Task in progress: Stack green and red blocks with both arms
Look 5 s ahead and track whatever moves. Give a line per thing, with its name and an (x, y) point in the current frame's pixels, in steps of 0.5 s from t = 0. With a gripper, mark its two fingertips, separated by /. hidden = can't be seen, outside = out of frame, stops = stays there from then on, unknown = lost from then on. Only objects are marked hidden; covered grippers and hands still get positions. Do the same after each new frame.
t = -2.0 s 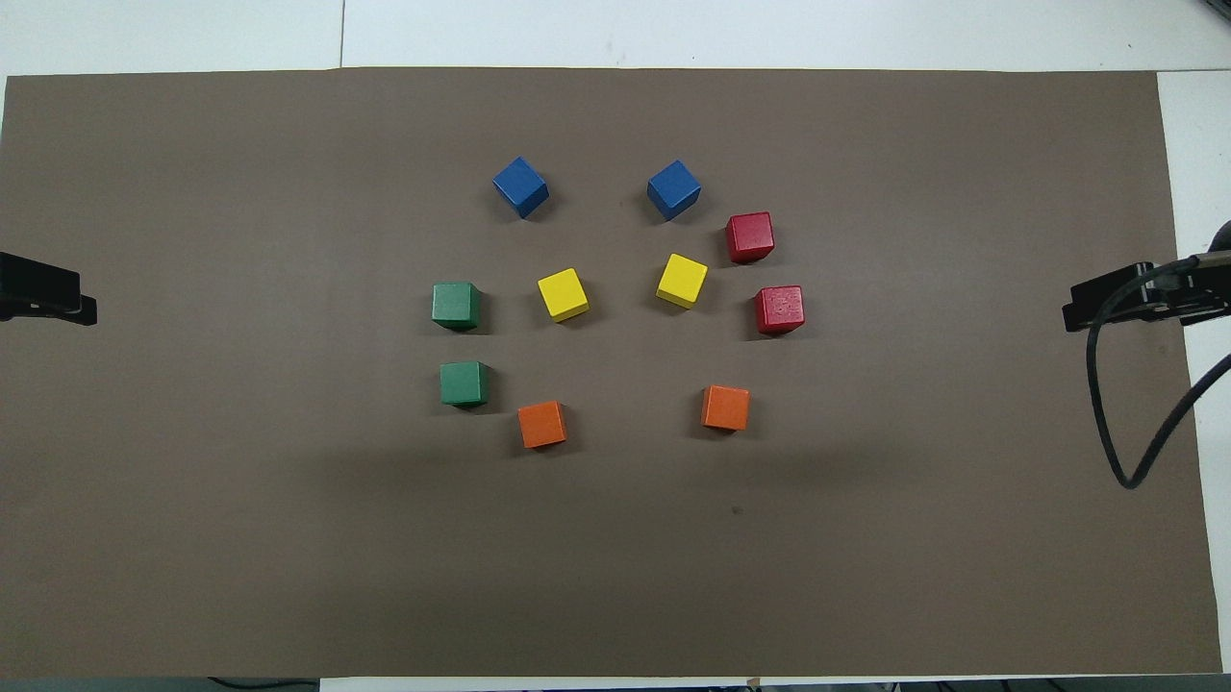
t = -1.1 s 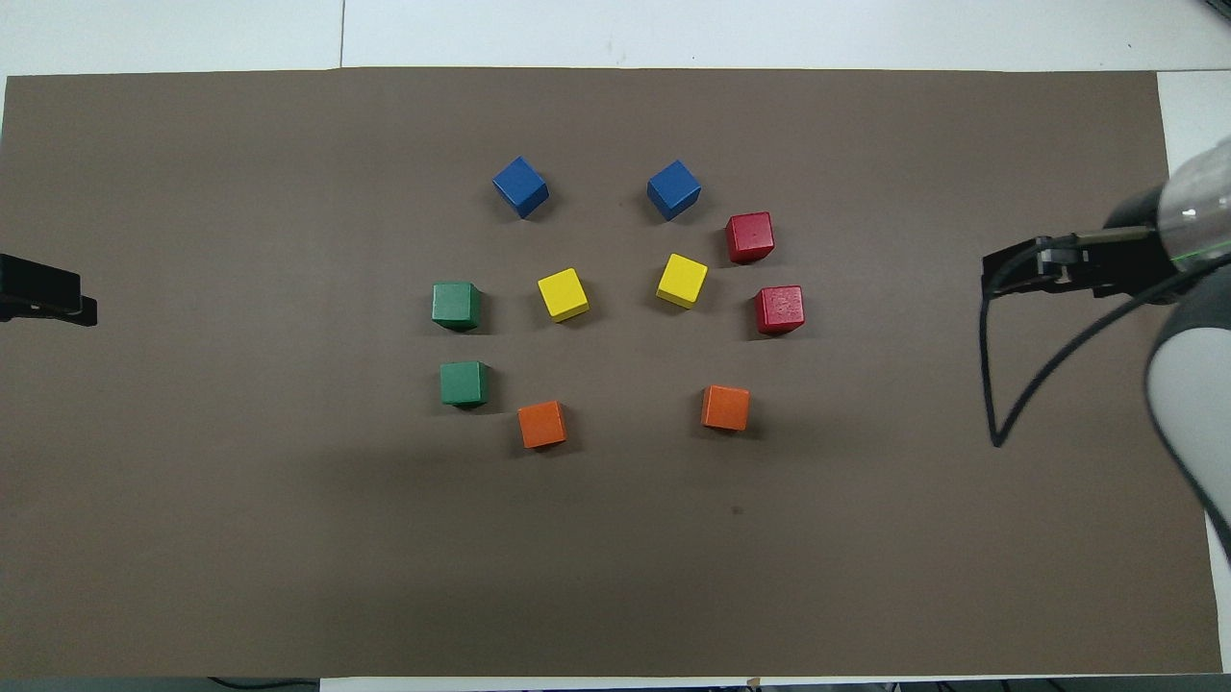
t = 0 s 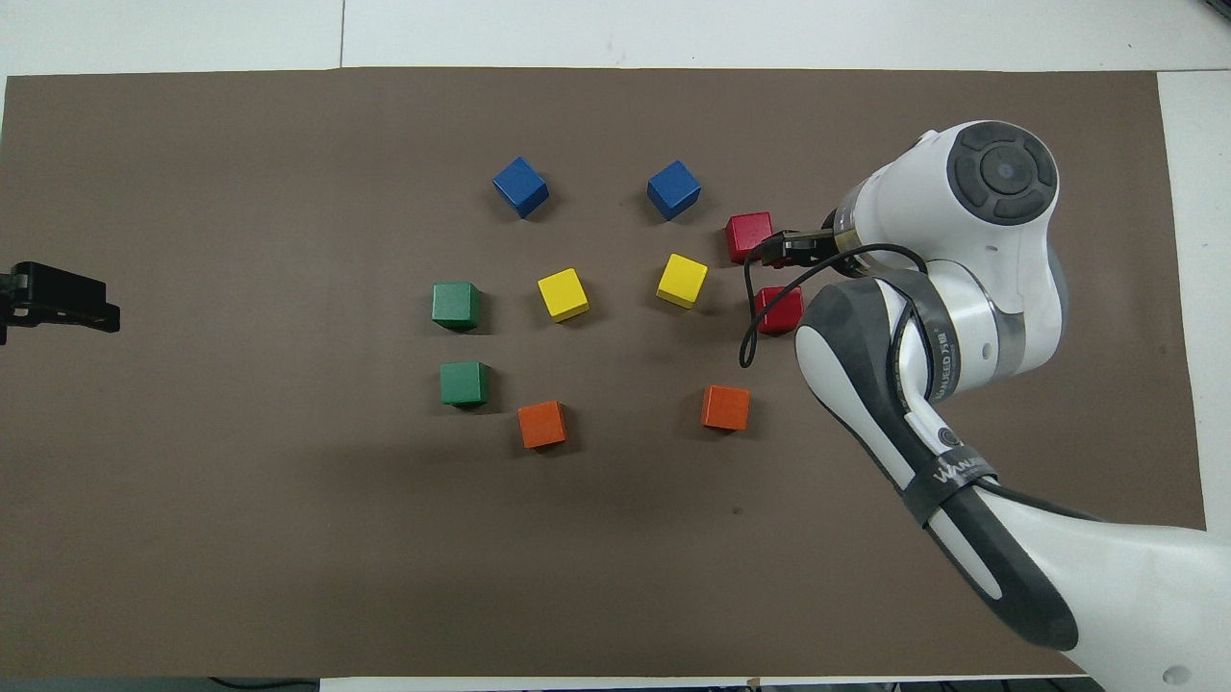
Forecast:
green block: (462, 383) (462, 383) (462, 383) (462, 383) (462, 383) (462, 383) (462, 383) (454, 378) (414, 357) (235, 339) (154, 383)
red block: (779, 308) (779, 308) (779, 308) (781, 306) (793, 299) (880, 262) (949, 266) stops
robot's left gripper: (158, 312)/(54, 320) (275, 332)/(183, 329) (406, 334)/(325, 332) (461, 346)/(387, 342) (472, 364)/(402, 359) (486, 380)/(418, 372) (500, 385)/(435, 377) (488, 385)/(449, 380) (448, 360)/(409, 358) (246, 335)/(202, 340) (178, 375)/(137, 380)
robot's right gripper: (839, 265)/(765, 266) (831, 278)/(760, 278) (814, 285)/(746, 284) (808, 299)/(745, 299) (800, 299)/(762, 299) (945, 247)/(904, 251) (976, 258)/(937, 261) (968, 267)/(930, 270) (968, 267)/(930, 271) (992, 263)/(925, 270) (1021, 239)/(944, 251)

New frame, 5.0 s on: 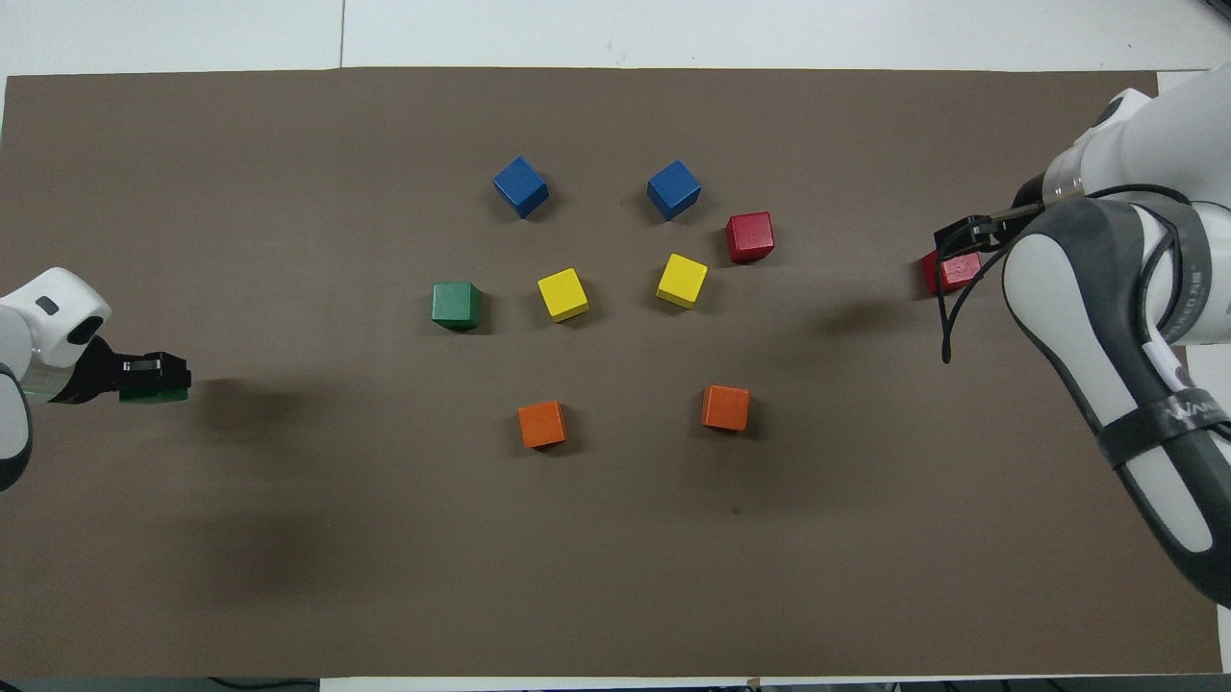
green block: (154, 383) (173, 388) (181, 386) stops
green block: (454, 304) (454, 304) (454, 304) (454, 304) (454, 304) (454, 304) (454, 304) (454, 304) (452, 306) (398, 311) (218, 310)
red block: (750, 236) (750, 236) (750, 236) hidden (750, 236) (752, 240) hidden (937, 227) (976, 235) (972, 249) (977, 255)
robot's left gripper: (178, 375)/(137, 380) (200, 381)/(161, 384) (207, 378)/(169, 381) (203, 380)/(163, 380) (180, 319)/(105, 313) (349, 282)/(272, 275) (453, 281)/(385, 274) (473, 286)/(408, 278) (480, 299)/(424, 291) (450, 297)/(412, 293) (241, 290)/(196, 293)
robot's right gripper: (1021, 239)/(944, 251) (886, 211)/(802, 215) (819, 190)/(744, 189) (797, 186)/(726, 185) (780, 215)/(713, 216) (784, 227)/(718, 228) (790, 231)/(751, 232) (897, 208)/(850, 211) (1003, 219)/(960, 228) (990, 248)/(949, 255) (999, 252)/(957, 258)

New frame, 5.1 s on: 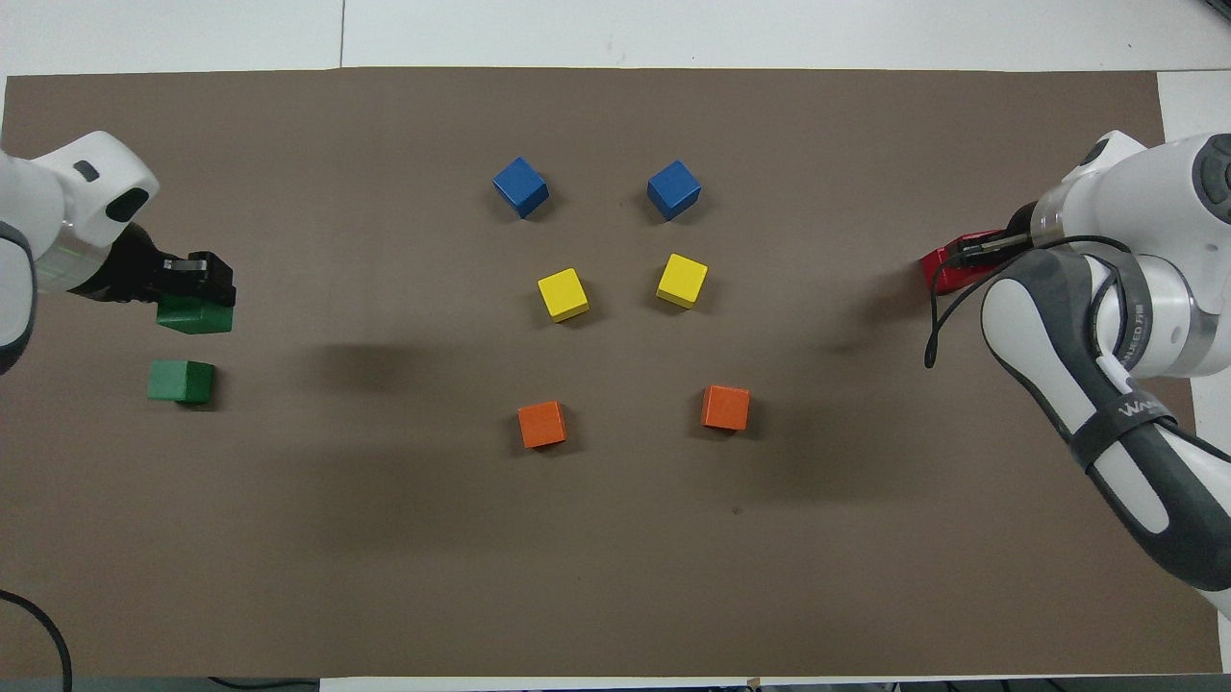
green block: (194, 309) (144, 350) (141, 367) stops
robot's left gripper: (221, 296)/(175, 299) (174, 340)/(132, 344) (167, 351)/(126, 355) (173, 356)/(132, 360) (172, 360)/(132, 362) (175, 363)/(119, 364) (165, 362)/(93, 362) (121, 337)/(37, 335) (111, 323)/(15, 340) (70, 355)/outside (98, 360)/outside
robot's right gripper: (999, 250)/(957, 256) (997, 251)/(956, 258) (995, 248)/(953, 255) (991, 251)/(950, 258) (991, 252)/(950, 259) (991, 249)/(949, 256) (991, 250)/(950, 257) (1000, 248)/(947, 257) (1013, 245)/(942, 256) (1048, 221)/(968, 235) (1160, 279)/(1055, 301)

